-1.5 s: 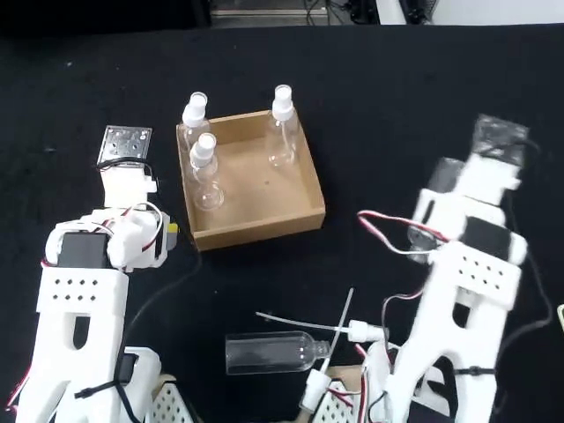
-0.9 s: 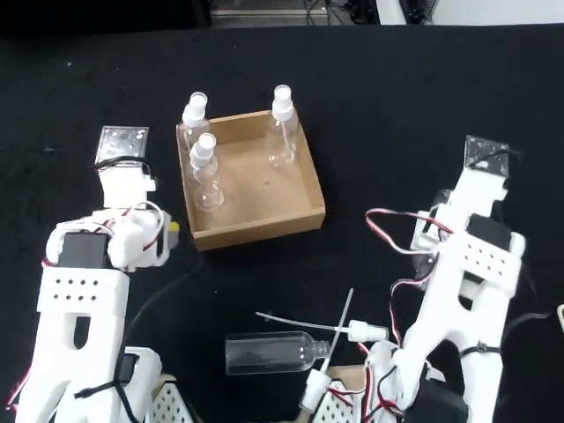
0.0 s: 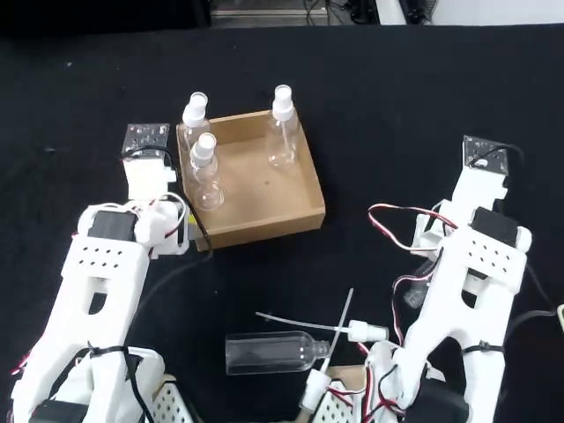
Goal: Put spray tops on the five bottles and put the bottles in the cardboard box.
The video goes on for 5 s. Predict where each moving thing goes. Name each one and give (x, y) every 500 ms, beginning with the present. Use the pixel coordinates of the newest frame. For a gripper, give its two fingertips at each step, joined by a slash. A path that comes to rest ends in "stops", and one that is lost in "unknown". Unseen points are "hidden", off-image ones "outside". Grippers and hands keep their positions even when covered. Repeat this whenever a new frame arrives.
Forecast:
left gripper: (193, 234)/(181, 232) (191, 232)/(179, 231) (189, 231)/(177, 231) (191, 239)/(179, 238) (200, 256)/(189, 253) (199, 258)/(187, 255) (192, 254)/(179, 252) (185, 252)/(173, 250) (168, 248)/(155, 248) (147, 246)/(135, 247) (147, 251)/(135, 253)
right gripper: (431, 246)/(452, 252) (431, 246)/(452, 252) (431, 246)/(452, 252) (431, 246)/(452, 252) (431, 246)/(452, 252) (431, 246)/(452, 252) (434, 245)/(455, 249) (448, 248)/(463, 240) (397, 232)/(411, 222) (322, 204)/(338, 201) (343, 200)/(357, 195)

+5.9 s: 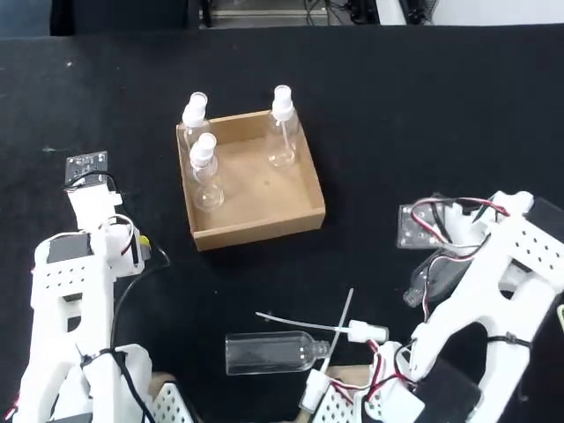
clear bottle with spray top: (283, 128) (283, 128) (283, 128) (283, 128) (283, 128) (283, 128) (285, 130) (287, 133) (288, 136) stops
right gripper: (467, 271)/(471, 250) (364, 216)/(377, 207) (329, 193)/(343, 189) (324, 194)/(338, 192) (321, 199)/(335, 197) (318, 205)/(332, 203) (317, 209)/(330, 207) (314, 213)/(328, 211) (313, 214)/(326, 213) (314, 207)/(328, 204) (315, 200)/(330, 195)

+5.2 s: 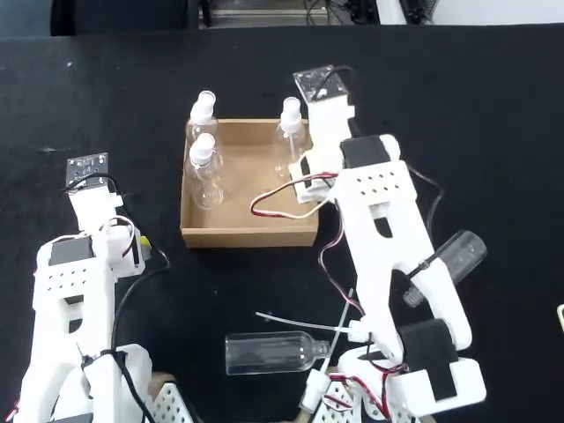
clear bottle with spray top: (290, 141) (290, 141) (290, 140) (289, 140) (288, 139) (288, 137) (289, 134) (289, 132) stops
right gripper: (316, 197)/(330, 191) (306, 202)/(321, 198) (298, 204)/(315, 200) (292, 193)/(311, 190) (288, 182)/(309, 180) (285, 177)/(309, 174) (283, 171)/(309, 168) (280, 166)/(308, 164) stops

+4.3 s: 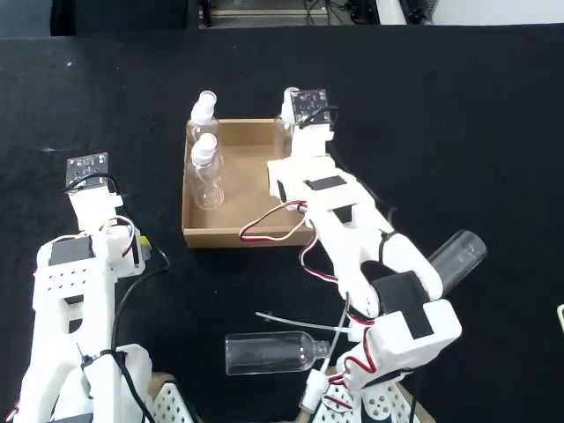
clear plastic bottle: (447, 267) (447, 267) (447, 267) (447, 267) (447, 267) (447, 267) (447, 267) (441, 266) (443, 255) (454, 244) (482, 240)
left gripper: (149, 253)/(137, 255) (149, 253)/(137, 255) (149, 253)/(137, 255) (149, 253)/(137, 255) (149, 254)/(137, 255) (150, 256)/(137, 258) (150, 266)/(137, 267) (183, 297)/(170, 292) (231, 324)/(219, 314) (274, 350)/(263, 337) (290, 364)/(278, 350)
right gripper: (279, 163)/(308, 160) (279, 163)/(308, 160) (279, 162)/(308, 160) (291, 166)/(320, 163) (356, 200)/(383, 188) (449, 258)/(463, 228) (461, 275)/(455, 236) (454, 275)/(443, 244) (449, 270)/(455, 244) (451, 264)/(474, 243) (473, 260)/(500, 243)

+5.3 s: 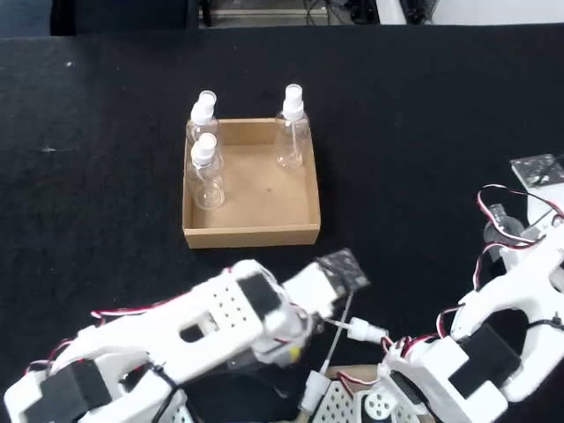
clear plastic bottle: (506, 241) (506, 241) (506, 241) (516, 248) (516, 248) (516, 248) (516, 248) (516, 248) (516, 248) (516, 248) (502, 245)
clear plastic bottle: (271, 341) hidden hidden hidden (253, 325) (249, 321) (244, 314) stops
white spray top with tube: (327, 357) (327, 357) (327, 357) (327, 357) (327, 357) (320, 356) (303, 353) (293, 358) (291, 357) (293, 347) (257, 322)
left gripper: (284, 362)/(273, 347) (290, 370)/(278, 354) (297, 378)/(282, 361) (319, 389)/(301, 375) (320, 394)/(302, 383) (309, 386)/(292, 376) (281, 368)/(268, 356) (288, 404)/(271, 390) (287, 397)/(260, 372) (271, 380)/(259, 368) (226, 347)/(219, 332)
right gripper: (495, 260)/(523, 245) (495, 260)/(523, 245) (495, 260)/(523, 245) (505, 266)/(533, 253) (505, 266)/(533, 253) (505, 266)/(533, 253) (505, 266)/(533, 253) (505, 266)/(533, 253) (505, 266)/(533, 253) (505, 266)/(533, 253) (492, 263)/(519, 249)

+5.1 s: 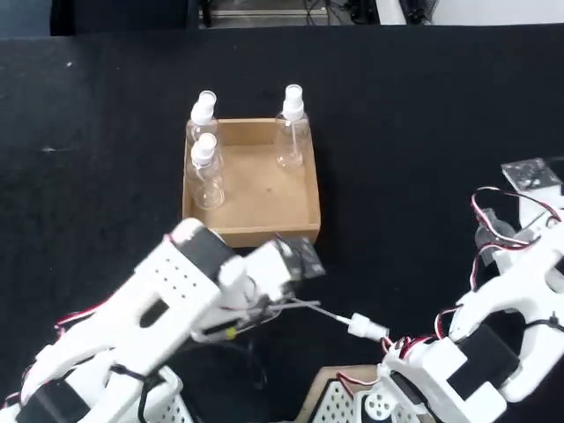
clear plastic bottle: (499, 244) (487, 236) (436, 222) (394, 218) (388, 226) (385, 227) stops
white spray top with tube: (249, 317) (175, 278) (93, 283) (78, 263) (78, 263) (78, 263) (75, 262) (71, 261) (72, 264) (73, 273) (74, 280)
left gripper: (218, 340)/(211, 324) (134, 301)/(130, 283) (76, 316)/(65, 300) (62, 291)/(50, 277) (72, 275)/(45, 274) (80, 259)/(45, 275) (73, 257)/(48, 279) (63, 256)/(51, 279) (66, 257)/(53, 279) (72, 262)/(56, 281) (78, 265)/(58, 282)
right gripper: (489, 263)/(516, 248) (476, 253)/(504, 241) (424, 232)/(454, 226) (381, 223)/(410, 222) (375, 230)/(404, 228) (372, 232)/(401, 230) stops

